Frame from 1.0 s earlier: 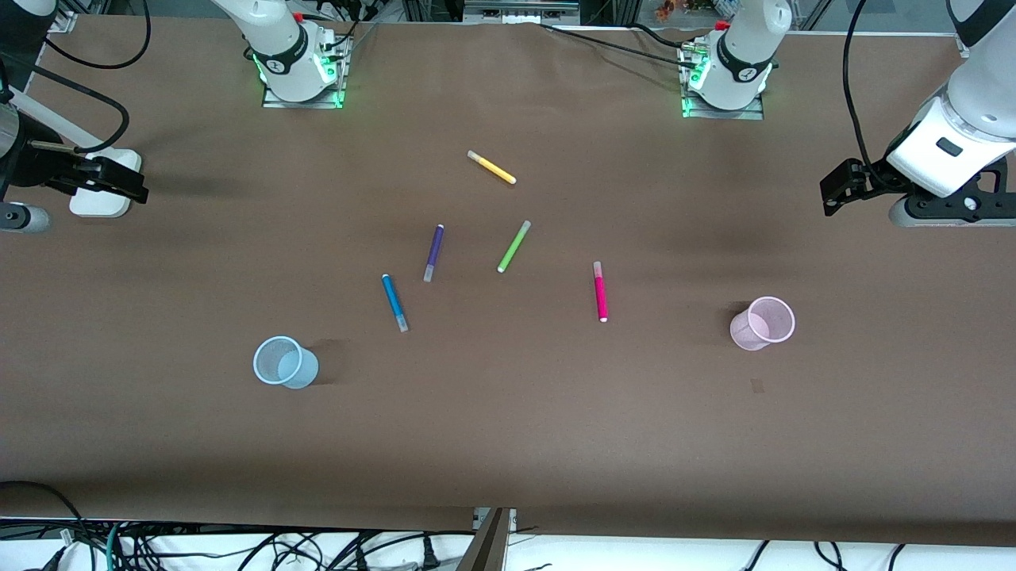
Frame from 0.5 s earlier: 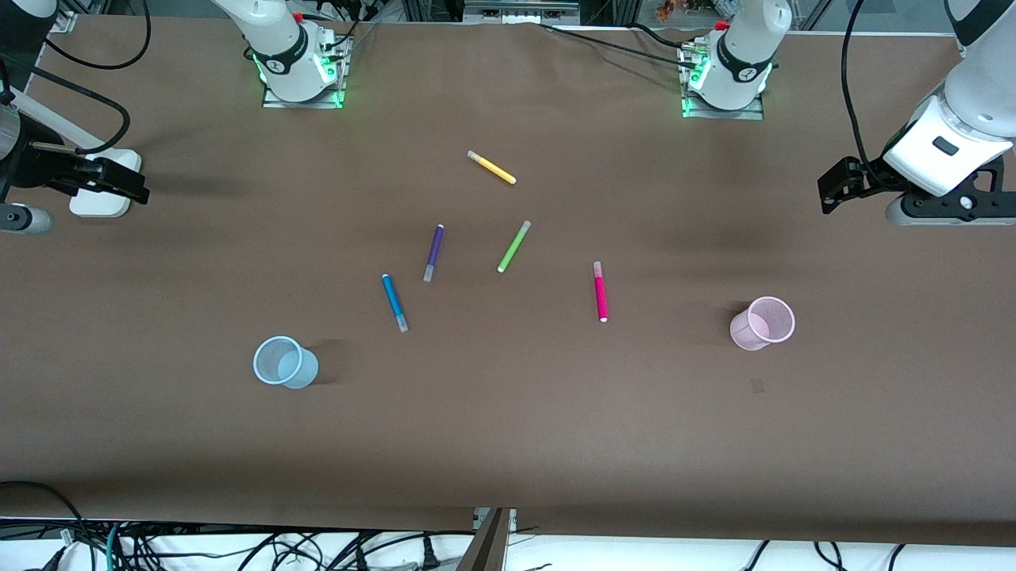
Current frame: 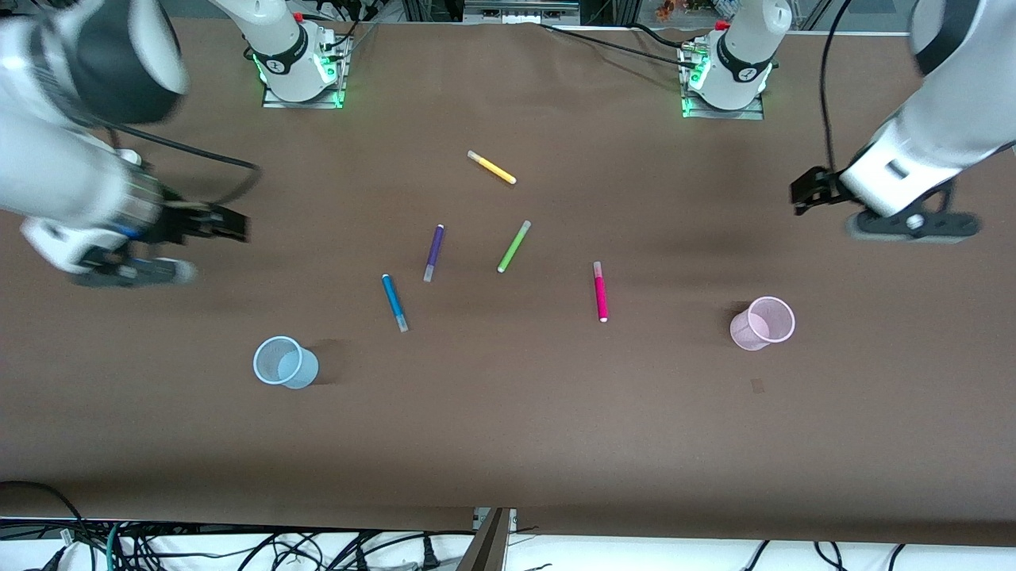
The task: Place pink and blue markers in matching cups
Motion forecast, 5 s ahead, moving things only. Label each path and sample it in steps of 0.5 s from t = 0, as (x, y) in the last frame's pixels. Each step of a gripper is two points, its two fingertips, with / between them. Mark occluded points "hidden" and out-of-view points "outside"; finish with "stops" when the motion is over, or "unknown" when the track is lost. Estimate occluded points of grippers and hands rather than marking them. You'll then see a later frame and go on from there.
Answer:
blue marker: (394, 301) (394, 301) hidden hidden hidden hidden (305, 339) (300, 345) (293, 354) (287, 362) (286, 364)
pink marker: (600, 292) (600, 292) (600, 292) (600, 292) (601, 292) (613, 294) (684, 293) (724, 300) (743, 311) (763, 322) (767, 318)
robot's left gripper: (800, 209)/(863, 212) (696, 265)/(747, 274) (594, 279)/(638, 287) (585, 266)/(624, 276) (591, 270)/(611, 276) (607, 270)/(615, 272) (687, 262)/(696, 266) (814, 273)/(822, 280) (828, 283)/(832, 291) (805, 277)/(825, 309) (781, 255)/(828, 287)
robot's right gripper: (184, 238)/(241, 236) (317, 294)/(365, 283) (355, 321)/(398, 310) (378, 326)/(417, 315) (396, 326)/(407, 322) (388, 336)/(395, 332) (331, 339)/(337, 331) (296, 357)/(300, 349) (303, 362)/(306, 353) (296, 372)/(303, 351) (253, 369)/(281, 332)

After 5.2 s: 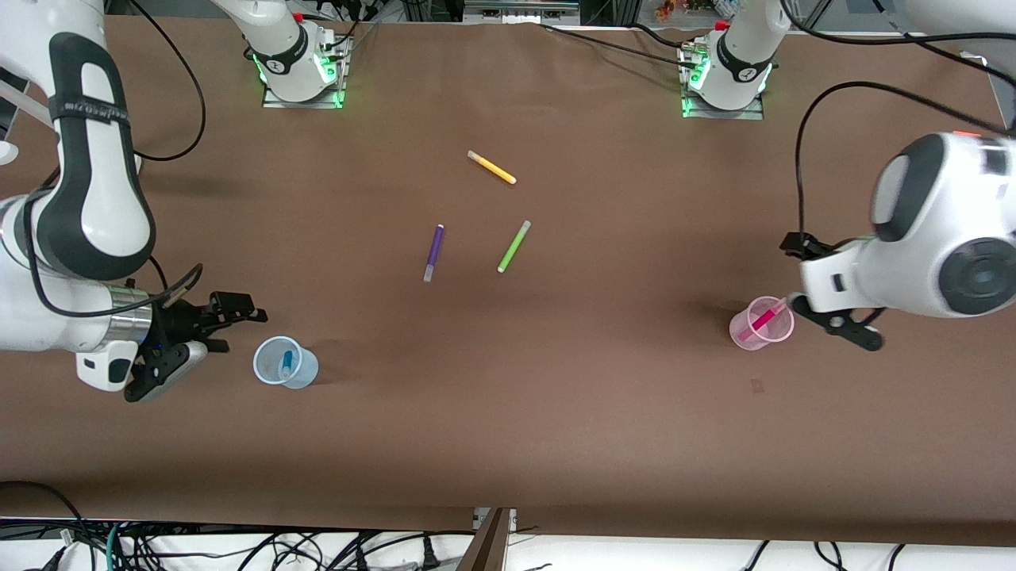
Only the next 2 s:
robot's left gripper: (792, 250)/(843, 276) (841, 252)/(904, 270) (869, 224)/(934, 233) (860, 225)/(924, 233) (852, 224)/(916, 234)
robot's right gripper: (229, 346)/(264, 318) (182, 285)/(234, 275) (121, 210)/(181, 202) (102, 187)/(162, 183) (101, 187)/(161, 183)

